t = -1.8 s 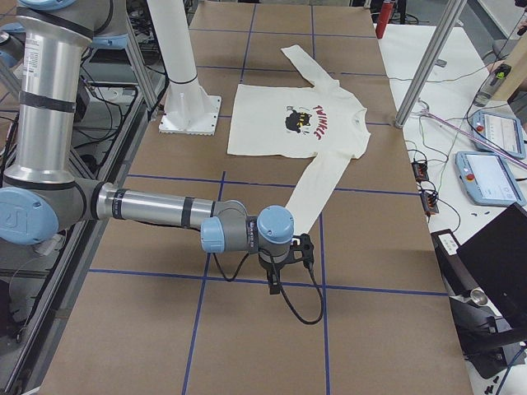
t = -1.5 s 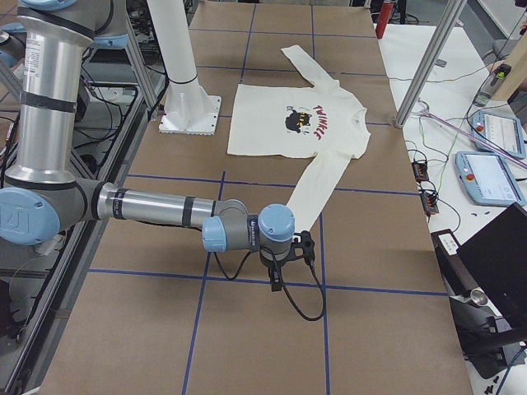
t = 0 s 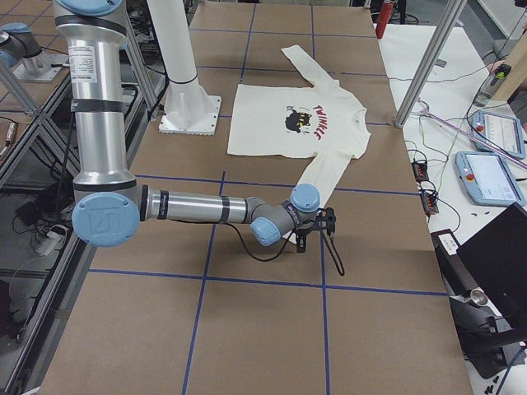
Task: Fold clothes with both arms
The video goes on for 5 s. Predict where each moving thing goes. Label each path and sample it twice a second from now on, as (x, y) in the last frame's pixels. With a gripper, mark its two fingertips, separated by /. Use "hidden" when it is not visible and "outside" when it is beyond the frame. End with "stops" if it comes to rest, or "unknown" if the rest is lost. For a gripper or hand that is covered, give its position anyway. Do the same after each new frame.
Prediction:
cream long-sleeve shirt: (302, 128) (302, 128) (302, 128) (302, 127) (302, 123) (301, 120) stops
robot's left gripper: outside outside outside outside outside outside outside outside/(282, 0) outside/(286, 4) (295, 15)/(293, 20) (296, 29)/(296, 34)
robot's right gripper: (300, 228)/(300, 248) (300, 232)/(300, 250) (300, 241)/(300, 242) (304, 220)/(304, 220) (315, 147)/(315, 147) (313, 94)/(313, 94) (307, 78)/(307, 79) (301, 75)/(301, 75) (301, 67)/(300, 73) (304, 72)/(298, 87) (312, 110)/(307, 128)

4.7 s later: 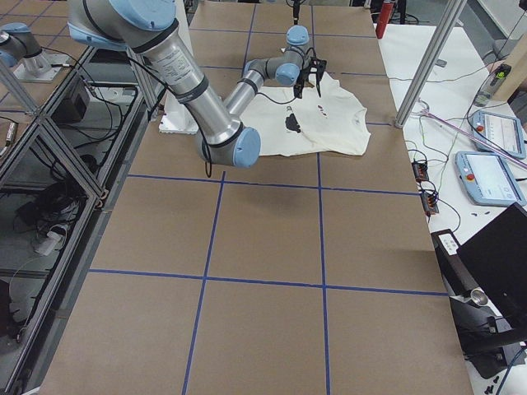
robot's left gripper: (296, 20)/(295, 25) (296, 33)/(296, 38) (301, 38)/(302, 43) (298, 44)/(298, 49) (297, 46)/(297, 49) (297, 47)/(297, 47) (293, 44)/(293, 45) (299, 56)/(299, 56) (303, 91)/(304, 91) (294, 131)/(294, 131) (296, 138)/(297, 138)
robot's right gripper: (306, 84)/(300, 100) (313, 123)/(310, 142) (310, 147)/(309, 167) (309, 149)/(308, 169) (309, 149)/(307, 169) (309, 149)/(307, 169) (310, 150)/(308, 170) (310, 158)/(308, 179) (304, 171)/(301, 192) (301, 176)/(298, 198) (300, 174)/(297, 196)

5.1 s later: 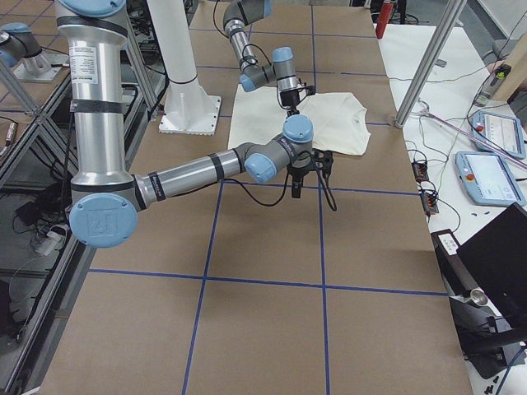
robot's left gripper: (296, 136)/(298, 136) (292, 106)/(295, 107) (286, 78)/(286, 80) (286, 66)/(286, 68) (286, 65)/(286, 67) (285, 65)/(285, 68) (285, 65)/(285, 68) (285, 65)/(285, 68) (285, 65)/(285, 68) (284, 65)/(284, 68) (278, 65)/(280, 68)
robot's right gripper: (300, 173)/(297, 195) (288, 152)/(282, 171) (263, 132)/(254, 149) (244, 131)/(233, 146) (239, 138)/(226, 151) (234, 142)/(222, 154) (233, 145)/(221, 156) (232, 148)/(221, 158) (227, 152)/(226, 153) (229, 149)/(229, 149) (230, 145)/(230, 145)

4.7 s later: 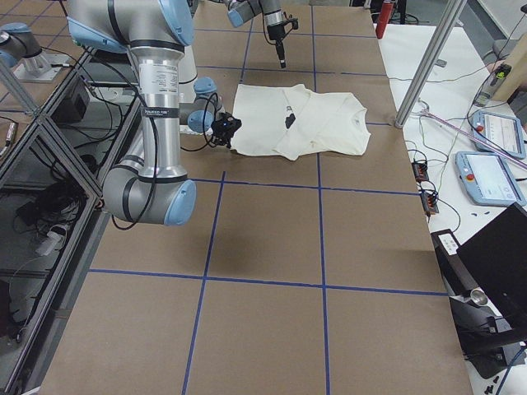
robot's left gripper: (283, 65)/(283, 68) (276, 65)/(278, 68) (268, 67)/(270, 71) (254, 70)/(256, 75) (244, 77)/(246, 82) (243, 81)/(244, 87) (242, 82)/(244, 87) (241, 83)/(243, 88) (240, 84)/(241, 88) (239, 85)/(239, 85) (233, 74)/(233, 75)
robot's right gripper: (229, 148)/(229, 148) (230, 144)/(230, 144) (231, 139)/(231, 139) (231, 138)/(231, 138) (231, 138)/(231, 138) (231, 137)/(231, 137) (231, 137)/(231, 137) (231, 137)/(231, 137) (231, 137)/(231, 137) (230, 137)/(230, 137) (224, 135)/(224, 135)

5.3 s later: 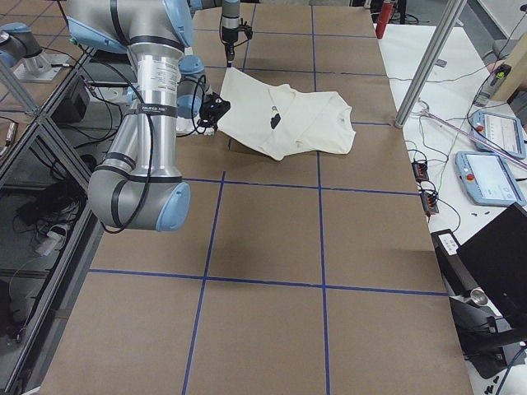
cream long-sleeve shirt: (285, 118) (298, 120) (309, 123) (315, 122) (317, 122) (317, 123) (317, 123) (317, 123) (317, 123) (309, 126) (292, 134)
robot's left gripper: (229, 67)/(229, 67) (258, 63)/(258, 63) (301, 66)/(301, 66) (323, 72)/(323, 72) (331, 77)/(331, 77) (329, 74)/(331, 76) (325, 67)/(327, 70) stops
robot's right gripper: (217, 129)/(217, 129) (245, 125)/(245, 125) (298, 132)/(298, 132) (333, 147)/(333, 147) (341, 151)/(341, 151) (341, 141)/(338, 147) (311, 139)/(304, 150) (297, 143)/(287, 153) (290, 149)/(282, 158) (285, 154)/(285, 154) (273, 147)/(272, 147)

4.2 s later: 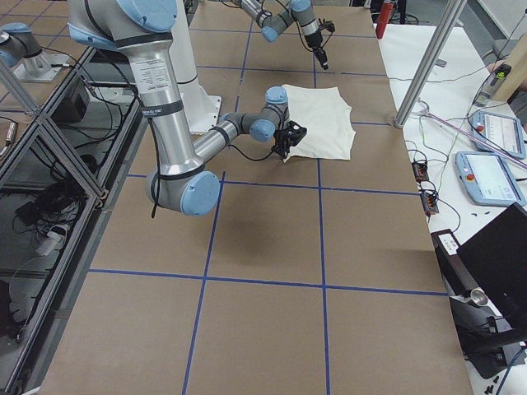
cream long-sleeve shirt: (317, 123) (300, 130) (284, 138) (260, 144) (243, 147) (243, 147) (243, 147) (243, 147) (243, 147) (248, 146) (268, 139)
robot's left gripper: (324, 67)/(326, 69) (323, 66)/(325, 68) (322, 65)/(324, 67) (317, 65)/(319, 67) (306, 61)/(308, 62) (278, 72)/(281, 73) (248, 93)/(252, 96) (248, 102)/(252, 106) (250, 105)/(254, 109) (258, 105)/(260, 107) (284, 95)/(284, 96)
robot's right gripper: (288, 152)/(283, 157) (284, 151)/(284, 151) (250, 142)/(250, 142) (204, 138)/(204, 138) (182, 132)/(178, 137) (214, 126)/(203, 139) (268, 125)/(255, 141) (276, 127)/(263, 143) stops

